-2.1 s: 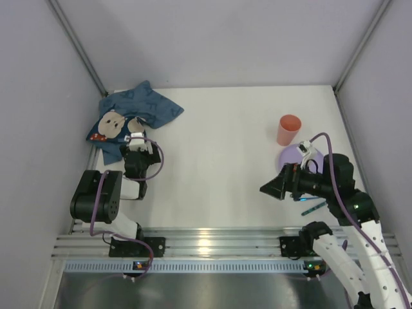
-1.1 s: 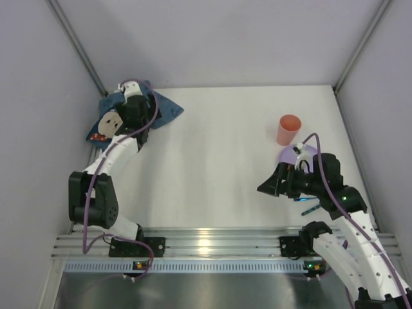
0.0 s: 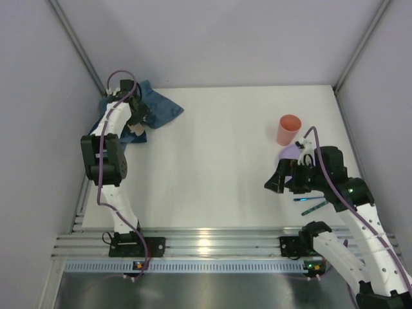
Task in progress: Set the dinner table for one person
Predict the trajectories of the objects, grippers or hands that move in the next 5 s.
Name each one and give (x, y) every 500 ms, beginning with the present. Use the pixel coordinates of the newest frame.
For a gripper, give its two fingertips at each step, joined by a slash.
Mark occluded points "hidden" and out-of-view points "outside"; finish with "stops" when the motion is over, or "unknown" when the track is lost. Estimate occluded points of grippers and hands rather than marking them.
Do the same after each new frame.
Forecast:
blue cartoon placemat: (131, 118) (131, 118) (133, 117) (145, 119) (190, 130) (197, 138) (203, 145) (203, 145) (205, 149) (215, 155) (215, 155)
robot's left gripper: (130, 130)/(145, 119) (129, 122)/(142, 112) (141, 119)/(141, 119) (166, 116)/(166, 116) (233, 130)/(241, 129) (210, 119)/(231, 114) (164, 145)/(183, 138) (161, 145)/(180, 137) (153, 155)/(171, 147) (150, 170)/(168, 160) (150, 164)/(168, 154)
robot's right gripper: (265, 185)/(284, 184) (264, 178)/(283, 179) (266, 177)/(286, 178) (269, 185)/(288, 186) (270, 187)/(290, 185) (268, 191)/(288, 188) (246, 169)/(263, 172) (241, 169)/(241, 169) (254, 179)/(255, 179) (271, 179)/(271, 179) (276, 115)/(301, 119)

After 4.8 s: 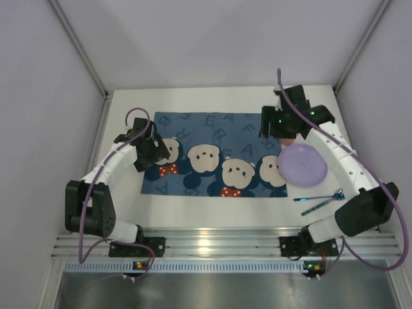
pink cup: (291, 129) (291, 129) (289, 126) (275, 121) (266, 118) (276, 123) (288, 126) (291, 122) (290, 116) (288, 110) (292, 114)
purple plate: (303, 165) (303, 165) (303, 165) (303, 165) (303, 165) (303, 165) (303, 165) (301, 159) (303, 140) (245, 127) (222, 143)
robot's left gripper: (149, 168)/(167, 158) (152, 162)/(171, 153) (160, 165)/(178, 157) (162, 164)/(180, 157) (159, 157)/(177, 149) (158, 160)/(176, 152) (159, 164)/(177, 157) (159, 165)/(177, 158) (159, 165)/(177, 158) (157, 156)/(176, 149) (152, 156)/(171, 148)
robot's right gripper: (261, 135)/(278, 136) (293, 123)/(316, 130) (299, 130)/(300, 130) (283, 110)/(284, 111) (272, 119)/(278, 120) (297, 119)/(316, 125) (321, 154)/(336, 167) (318, 167)/(329, 176) (321, 155)/(321, 156) (260, 136)/(260, 136) (230, 153)/(234, 154)

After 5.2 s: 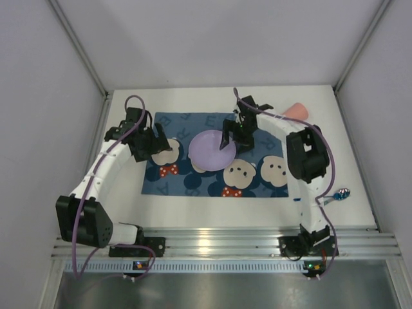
pink cup: (294, 115) (296, 122) (300, 130) (299, 142) (299, 144) (307, 129) (272, 108) (270, 121) stops
robot's left gripper: (150, 158)/(169, 149) (152, 159)/(171, 150) (153, 161)/(171, 152) (153, 162)/(171, 153) (154, 161)/(173, 152) (153, 161)/(172, 152) (155, 164)/(173, 156) (154, 167)/(172, 159) (155, 165)/(173, 157) (155, 156)/(174, 147) (156, 179)/(176, 172)
robot's right gripper: (221, 149)/(238, 152) (311, 89)/(324, 104) (306, 101)/(313, 118) (301, 118)/(309, 136) (293, 142)/(298, 151) (307, 119)/(309, 120) (261, 114)/(263, 114) (259, 123)/(262, 122) (253, 121)/(268, 120) (280, 104)/(307, 104) (302, 158)/(323, 172)

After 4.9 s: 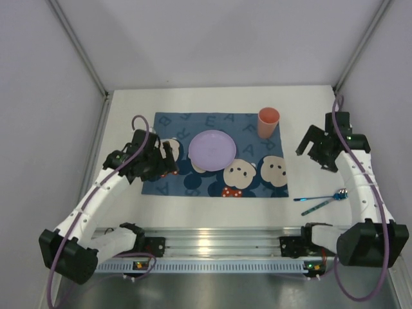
blue metallic fork: (321, 197) (321, 197) (321, 197) (321, 196) (321, 194) (319, 183) (278, 148) (183, 134) (176, 154) (175, 157) (174, 158)
robot's left gripper: (157, 175)/(177, 168) (159, 184)/(179, 179) (158, 189)/(178, 185) (156, 190)/(177, 186) (155, 192)/(176, 188) (156, 189)/(177, 184) (154, 179)/(175, 174) (135, 179)/(158, 171) (126, 187)/(150, 178) stops
robot's right gripper: (300, 154)/(323, 166) (303, 177)/(320, 195) (304, 186)/(319, 204) (307, 185)/(319, 199) (317, 196)/(318, 196) (323, 188)/(323, 188) (283, 148)/(283, 148) (176, 140)/(176, 140) (173, 156)/(174, 156) (172, 161)/(173, 162) (164, 158)/(175, 159)

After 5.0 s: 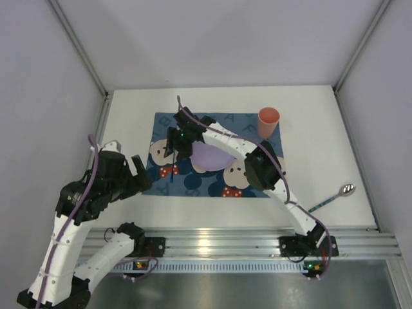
green-handled spoon: (335, 197) (335, 197) (335, 197) (335, 197) (334, 196) (312, 167) (257, 113) (248, 147) (249, 156) stops
robot's left gripper: (128, 190)/(151, 180) (141, 190)/(163, 182) (149, 190)/(170, 184) (148, 186)/(170, 181) (146, 186)/(168, 180) (146, 187)/(168, 180) (147, 186)/(169, 179) (137, 190)/(159, 181) (132, 193)/(154, 184) (134, 190)/(157, 181) (137, 158)/(159, 152)
robot's right gripper: (164, 157)/(175, 158) (298, 135)/(309, 145) (328, 190)/(339, 202) (322, 196)/(331, 207) (329, 200)/(330, 201) (335, 174)/(336, 175) (254, 115)/(255, 115) (249, 148)/(249, 148) (249, 159)/(249, 159) (245, 151)/(256, 150) (237, 148)/(259, 143)

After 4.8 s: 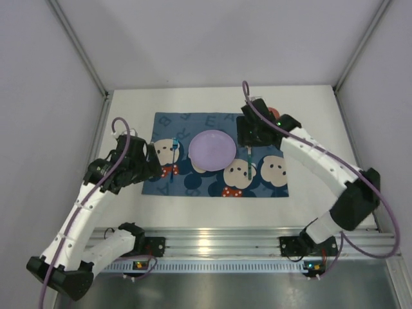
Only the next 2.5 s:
robot's left gripper: (137, 177)/(160, 170) (131, 167)/(153, 163) (129, 162)/(150, 158) (133, 151)/(153, 148) stops
robot's right gripper: (240, 143)/(256, 142) (246, 155)/(269, 151) (253, 166)/(274, 157) (248, 172)/(268, 163) (263, 166)/(287, 167) (248, 170)/(271, 168)

